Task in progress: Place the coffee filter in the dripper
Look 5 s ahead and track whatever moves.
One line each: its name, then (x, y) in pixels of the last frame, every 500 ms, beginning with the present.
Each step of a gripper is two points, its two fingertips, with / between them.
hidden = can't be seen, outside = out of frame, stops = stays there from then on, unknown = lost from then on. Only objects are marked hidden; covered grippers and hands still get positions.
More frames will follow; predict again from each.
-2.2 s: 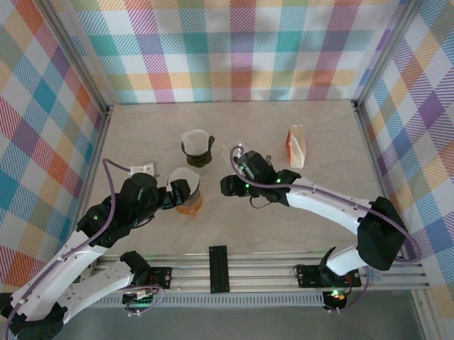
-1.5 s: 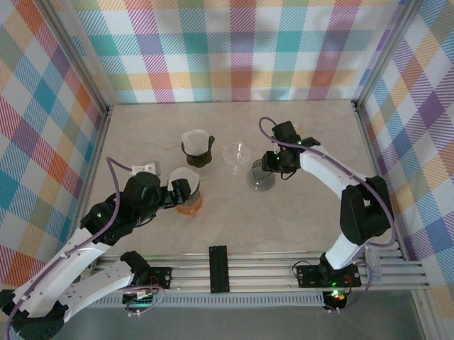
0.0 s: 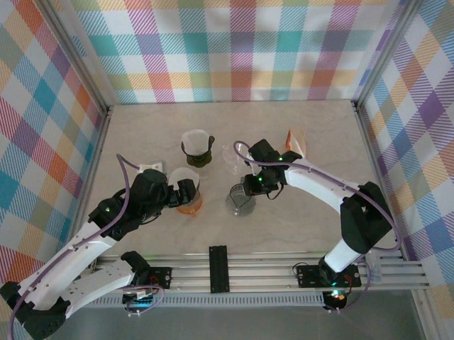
clear glass dripper: (236, 157) (237, 158) (238, 159) (238, 160) (239, 171) (240, 182) (240, 188) stops
robot's left gripper: (164, 191)/(190, 185) (165, 189)/(190, 183) (164, 189)/(189, 183) (163, 188)/(188, 183) (159, 188)/(184, 182) (157, 188)/(182, 182) (156, 188)/(182, 182) (156, 188)/(182, 182) (156, 187)/(181, 181) (152, 189)/(178, 183) (152, 189)/(178, 183)
robot's right gripper: (248, 192)/(253, 191) (242, 162)/(257, 162) (246, 156)/(253, 157) (251, 158)/(252, 158) (263, 156)/(264, 156) (254, 183)/(255, 183) (254, 185)/(255, 185) (247, 184)/(264, 184) (266, 156)/(285, 157) (285, 146)/(297, 148) (286, 145)/(296, 146)

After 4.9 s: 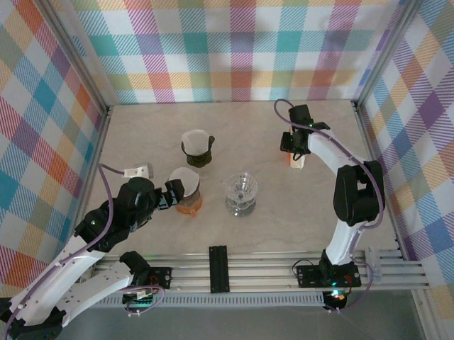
white paper coffee filter: (297, 148) (297, 148) (297, 148) (297, 148) (297, 148) (297, 150) (297, 151) (298, 152) (295, 151) (274, 160) (256, 173)
robot's right gripper: (286, 146)/(296, 148) (288, 144)/(295, 145) (290, 144)/(295, 144) (294, 142)/(294, 142) (297, 135)/(297, 135) (293, 144)/(302, 145) (295, 159)/(303, 161) (298, 155)/(299, 156) (305, 150)/(305, 150) (270, 164)/(271, 164) (253, 178)/(254, 178)

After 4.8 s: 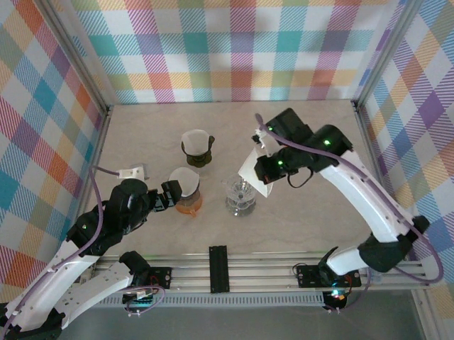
white paper coffee filter: (258, 171) (252, 175) (245, 180) (242, 182) stops
robot's left gripper: (150, 190)/(176, 184) (151, 190)/(177, 185) (153, 191)/(179, 186) (158, 192)/(184, 188) (165, 183)/(191, 180) (189, 179)/(208, 178) (200, 184)/(217, 183) (209, 183)/(224, 181) (216, 187)/(226, 186) stops
robot's right gripper: (259, 174)/(259, 174) (247, 180)/(247, 179) (235, 183)/(237, 182) (232, 188)/(234, 187) (228, 185)/(242, 177) (245, 172)/(256, 167) (246, 172)/(248, 171) (250, 174)/(251, 173) (251, 173)/(251, 173) (248, 174)/(258, 169) (256, 181)/(259, 179)

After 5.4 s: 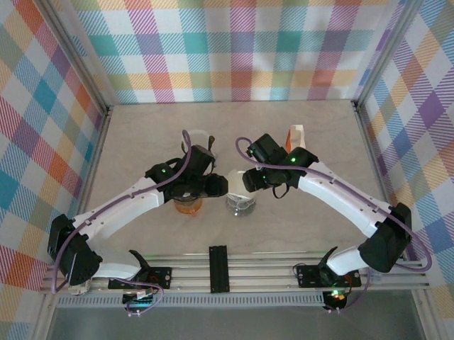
robot's left gripper: (217, 189)/(226, 189) (217, 190)/(226, 189) (217, 190)/(226, 189) (214, 187)/(228, 186) (217, 186)/(227, 185) (220, 186)/(225, 186) (221, 186)/(225, 186) (221, 186)/(225, 186) (220, 186)/(226, 186) (218, 187)/(227, 185) (209, 180)/(224, 178)
robot's right gripper: (249, 182)/(264, 177) (241, 189)/(259, 182) (240, 191)/(257, 184) (240, 192)/(257, 185) (240, 192)/(257, 185) (240, 191)/(257, 185) (239, 188)/(257, 182) (239, 190)/(258, 184) (240, 177)/(260, 171) (246, 169)/(268, 163) (251, 163)/(274, 157)

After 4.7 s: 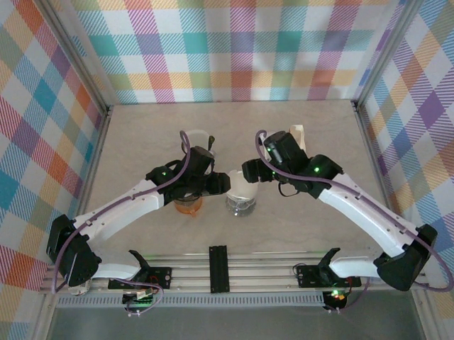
orange carafe with lined dripper: (186, 191) (186, 191) (186, 191) (186, 191) (188, 191) (196, 191) (203, 192) stops
robot's left gripper: (217, 186)/(228, 185) (187, 172)/(203, 168) (148, 187)/(148, 186) (163, 203)/(163, 203) (169, 196)/(169, 196) (184, 198)/(184, 198) (179, 198)/(182, 195) (131, 181)/(153, 164) (125, 174)/(149, 165) (133, 171)/(156, 163) (140, 173)/(163, 169)
robot's right gripper: (247, 168)/(270, 161) (251, 164)/(274, 158) (252, 163)/(276, 157) (254, 164)/(277, 158) (254, 165)/(277, 159) (253, 167)/(276, 160) (254, 169)/(278, 162) (260, 168)/(287, 162) (262, 170)/(289, 164) (263, 171)/(291, 166) (266, 169)/(294, 164)

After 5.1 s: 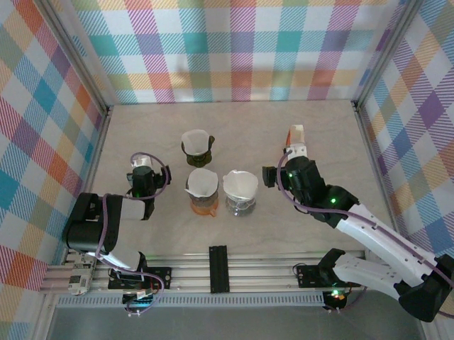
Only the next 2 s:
robot's right gripper: (269, 166)/(298, 163) (301, 159)/(328, 161) (304, 166)/(328, 167) stops

